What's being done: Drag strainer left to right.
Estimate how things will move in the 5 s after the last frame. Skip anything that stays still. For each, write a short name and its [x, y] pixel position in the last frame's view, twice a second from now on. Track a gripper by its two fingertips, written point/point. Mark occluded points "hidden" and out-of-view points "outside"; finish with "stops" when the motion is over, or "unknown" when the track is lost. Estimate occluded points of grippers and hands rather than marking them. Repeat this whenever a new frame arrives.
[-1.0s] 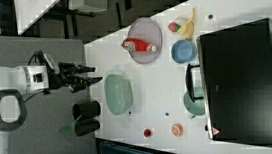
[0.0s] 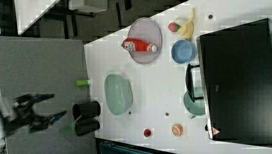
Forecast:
green oval strainer: [119, 94] [119, 94] [119, 94] [119, 94] [119, 94] [120, 94] [126, 92] [137, 90] [148, 89] [158, 90] [159, 90]
black robot gripper: [55, 95]/[67, 111] [76, 95]/[84, 111] [98, 96]/[101, 110] [108, 94]/[111, 108] [115, 91]/[117, 106] [122, 88]/[124, 104] [128, 86]/[129, 103] [141, 82]/[142, 99] [153, 80]/[154, 99] [164, 79]/[164, 100] [162, 79]/[165, 98]

